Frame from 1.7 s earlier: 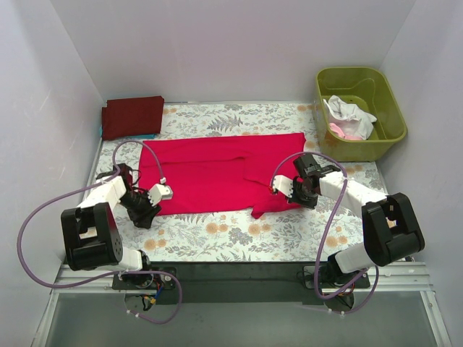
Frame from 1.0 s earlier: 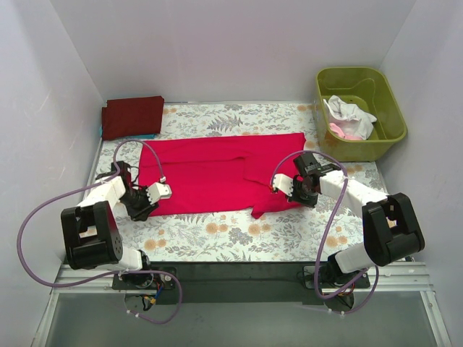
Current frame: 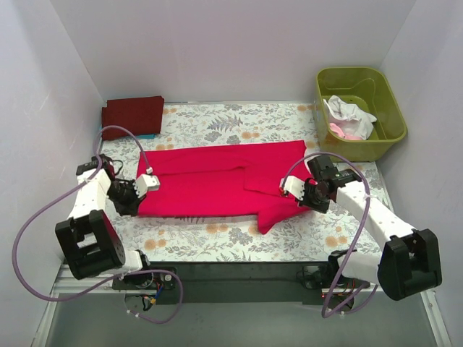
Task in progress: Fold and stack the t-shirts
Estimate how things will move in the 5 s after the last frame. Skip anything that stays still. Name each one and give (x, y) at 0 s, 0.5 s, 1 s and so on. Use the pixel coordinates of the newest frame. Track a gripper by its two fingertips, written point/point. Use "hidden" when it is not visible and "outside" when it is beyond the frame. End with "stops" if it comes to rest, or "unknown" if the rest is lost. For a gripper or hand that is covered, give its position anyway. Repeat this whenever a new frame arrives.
bright red t-shirt: (224, 182) (223, 177) (223, 173) (223, 171) (223, 169) (223, 169) (223, 169) (223, 169) (225, 171) (227, 176) (227, 176)
robot's left gripper: (136, 213)/(137, 215) (136, 192)/(137, 193) (136, 180)/(137, 181) (139, 174)/(140, 175) (140, 171)/(140, 172) (137, 165)/(142, 169) (144, 185)/(152, 187) (145, 196)/(153, 197) (144, 199)/(146, 199) (142, 202)/(146, 203) (147, 178)/(155, 179)
robot's right gripper: (314, 208)/(314, 208) (307, 182)/(307, 182) (303, 166)/(303, 166) (300, 160)/(300, 160) (300, 159)/(300, 159) (299, 158)/(302, 149) (308, 177)/(315, 172) (309, 184)/(311, 183) (319, 185)/(319, 185) (319, 190)/(320, 190) (314, 180)/(318, 177)

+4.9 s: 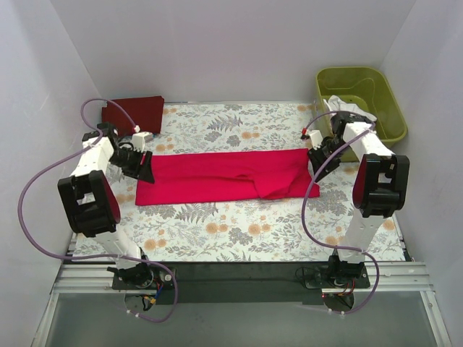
bright red t-shirt: (227, 176) (227, 176) (227, 176) (227, 176) (227, 176) (227, 176) (227, 176) (227, 176) (227, 179) (225, 184) (224, 187)
robot's left gripper: (146, 180)/(154, 182) (186, 180)/(194, 183) (257, 190)/(261, 205) (265, 191)/(267, 203) (269, 187)/(269, 189) (260, 149)/(261, 150) (246, 146)/(253, 153) (231, 156)/(238, 161) (175, 189)/(182, 191) (166, 210)/(172, 212) (224, 152)/(230, 153)
robot's right gripper: (316, 181)/(319, 179) (299, 183)/(303, 180) (307, 185)/(309, 184) (309, 189)/(312, 188) (311, 189)/(313, 188) (312, 190)/(314, 189) (313, 195)/(316, 194) (313, 192)/(316, 191) (301, 191)/(303, 189) (300, 206)/(303, 204) (280, 168)/(286, 163)

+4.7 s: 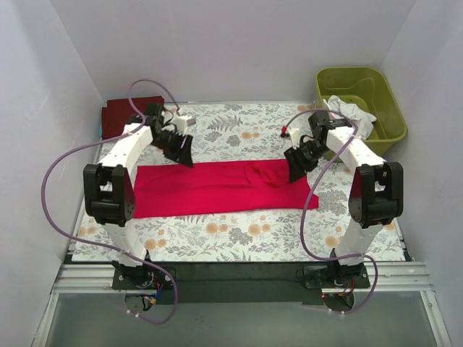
robot's left gripper: (187, 165)/(194, 167) (233, 160)/(240, 159) (241, 161)/(247, 161) (244, 166)/(249, 166) (248, 163)/(249, 163) (246, 165)/(247, 165) (244, 164)/(245, 164) (238, 164)/(242, 165) (231, 165)/(235, 166) (217, 160)/(223, 161) (184, 183)/(190, 185)
robot's right gripper: (290, 182)/(296, 176) (272, 178)/(278, 172) (273, 186)/(279, 179) (273, 187)/(276, 183) (277, 183)/(277, 183) (285, 156)/(285, 156) (284, 151)/(284, 151) (283, 170)/(283, 170) (283, 193)/(283, 193) (282, 196)/(285, 190) (288, 187)/(289, 185)

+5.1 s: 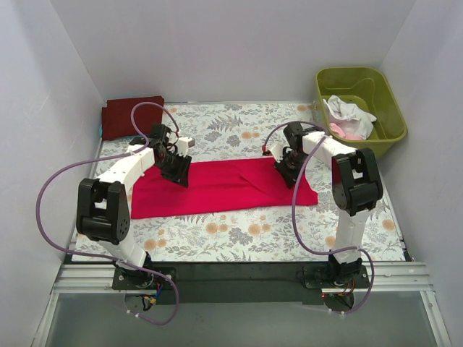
bright red t-shirt: (223, 187) (218, 176) (219, 180) (223, 191) (224, 189) (225, 186) (226, 182) (230, 184) (243, 194) stops
robot's left gripper: (181, 184)/(188, 186) (177, 188)/(182, 192) (182, 202)/(185, 207) (214, 232)/(215, 238) (245, 200)/(248, 206) (212, 192)/(217, 197) (213, 205)/(217, 210) (223, 218)/(225, 223) (253, 220)/(256, 226) (238, 172)/(241, 172) (229, 170)/(231, 170)
robot's right gripper: (289, 187)/(290, 186) (282, 146)/(284, 142) (288, 128)/(294, 122) (306, 151)/(311, 148) (287, 155)/(289, 153) (280, 146)/(281, 145) (267, 133)/(271, 127) (282, 110)/(291, 100) (284, 133)/(291, 128) (269, 146)/(270, 145) (261, 147)/(262, 147)

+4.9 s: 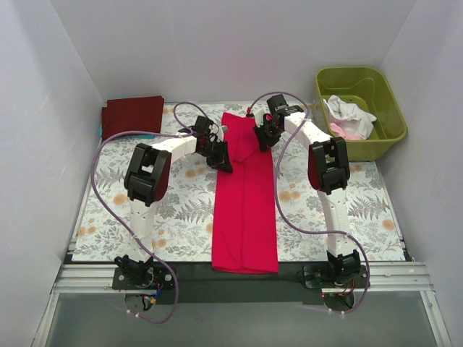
bright red t-shirt: (245, 196) (243, 187) (241, 178) (241, 176) (240, 176) (240, 176) (240, 176) (240, 176) (240, 176) (239, 176) (239, 170)
robot's left gripper: (229, 171)/(232, 171) (225, 159)/(228, 158) (226, 155)/(229, 153) (210, 126)/(226, 129) (204, 174)/(210, 196) (204, 238)/(201, 254) (211, 236)/(208, 250) (212, 238)/(210, 249) (214, 240)/(213, 242) (215, 238)/(215, 240) (213, 227)/(213, 229)
robot's right gripper: (261, 150)/(262, 150) (258, 134)/(260, 132) (259, 130)/(263, 126) (258, 109)/(273, 94) (264, 183)/(268, 159) (260, 244)/(257, 233) (260, 246)/(257, 237) (262, 248)/(259, 239) (260, 242)/(260, 242) (261, 239)/(261, 239) (262, 220)/(262, 220)

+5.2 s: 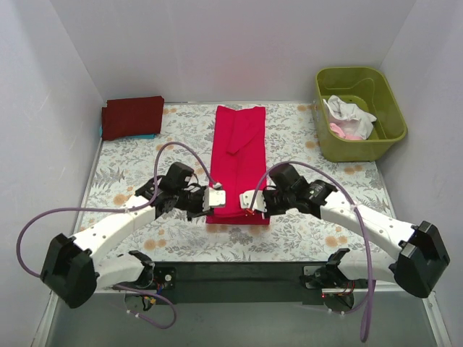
bright red t-shirt: (239, 167) (239, 161) (239, 155) (239, 155) (239, 155) (238, 157) stops
robot's left gripper: (214, 213)/(214, 214) (219, 174)/(219, 175) (217, 156)/(218, 158) (214, 142)/(217, 150) (211, 146)/(217, 151) (219, 176)/(225, 172) (224, 183)/(229, 179) (220, 206)/(226, 200) (216, 195)/(222, 191) (205, 192)/(209, 200) (207, 192)/(210, 201)
robot's right gripper: (262, 207)/(262, 207) (260, 173)/(260, 173) (257, 154)/(257, 154) (258, 151)/(257, 142) (258, 143)/(259, 140) (251, 169)/(252, 168) (249, 178)/(250, 176) (251, 204)/(252, 203) (257, 192)/(260, 188) (260, 202)/(261, 190) (259, 202)/(258, 191)

